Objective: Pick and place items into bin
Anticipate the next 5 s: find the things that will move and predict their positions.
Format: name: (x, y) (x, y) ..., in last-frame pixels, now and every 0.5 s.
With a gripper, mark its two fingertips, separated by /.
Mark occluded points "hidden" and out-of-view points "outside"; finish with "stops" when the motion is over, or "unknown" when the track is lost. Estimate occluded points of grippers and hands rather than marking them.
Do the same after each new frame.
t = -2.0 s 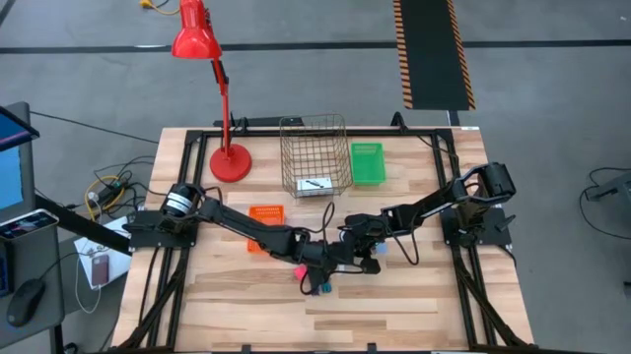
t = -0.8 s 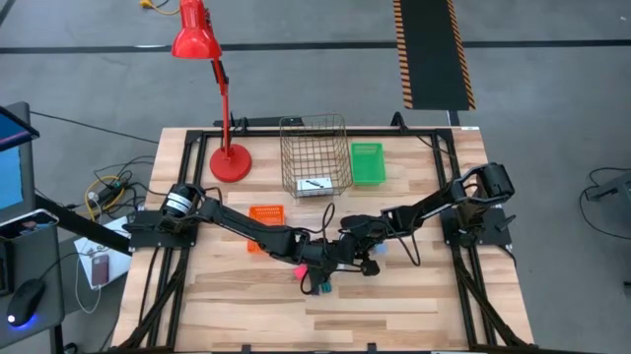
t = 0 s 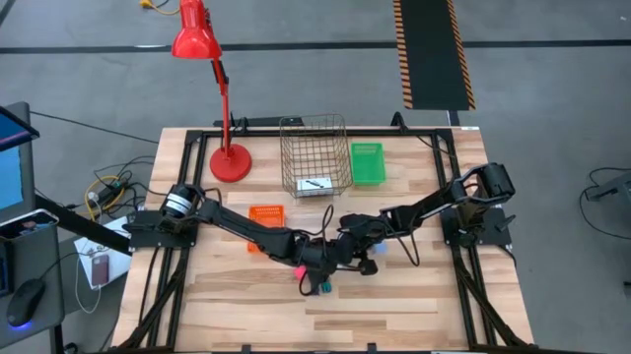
white box with printed text: (332, 256) hidden hidden hidden (330, 246) (330, 246) (331, 247) (331, 249) hidden hidden (336, 270)

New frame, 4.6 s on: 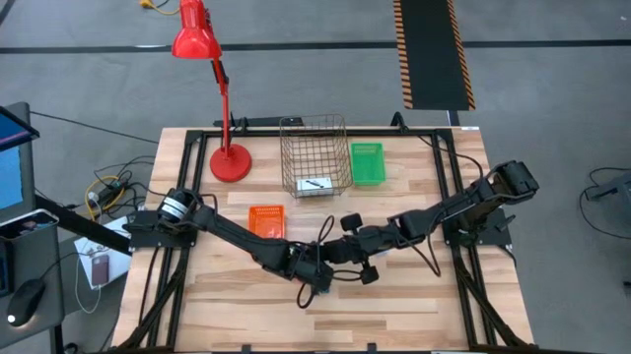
white box with printed text: hidden (336, 270) (337, 272) (335, 268) (335, 234) (332, 194) (323, 147) (316, 160) (314, 153) stops
robot's left gripper: (338, 245)/(333, 246) (338, 253)/(332, 254) (336, 256)/(334, 256) (335, 249)/(333, 249) (330, 235)/(328, 236) (323, 185)/(323, 187) (310, 135)/(310, 137) (313, 130)/(312, 136) (315, 141)/(314, 147) (297, 176)/(298, 185) (273, 187)/(275, 195)
robot's right gripper: (336, 259)/(336, 259) (336, 259)/(336, 259) (336, 259)/(336, 259) (336, 260)/(336, 260) (351, 252)/(351, 252) (366, 227)/(366, 227) (369, 220)/(369, 220) (371, 220)/(371, 220) (371, 221)/(371, 221) (371, 227)/(371, 227) (372, 208)/(372, 208)

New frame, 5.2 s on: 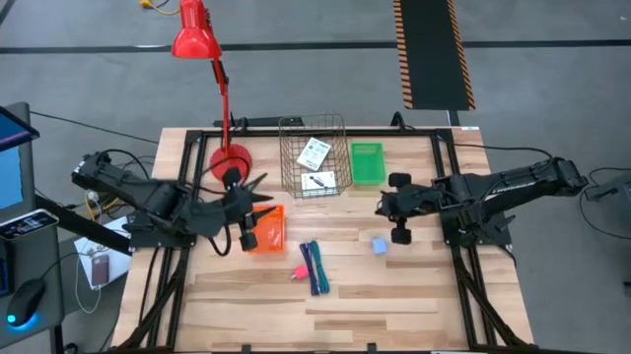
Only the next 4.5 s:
robot's left gripper: (274, 198)/(277, 206) (266, 206)/(268, 214) stops
robot's right gripper: (376, 213)/(376, 213) (381, 226)/(380, 218) (381, 249)/(377, 232) (380, 252)/(376, 236) (384, 256)/(379, 240) (382, 261)/(376, 245) (382, 257)/(377, 245) (384, 251)/(379, 240) (372, 209)/(368, 198) (368, 159)/(367, 146)

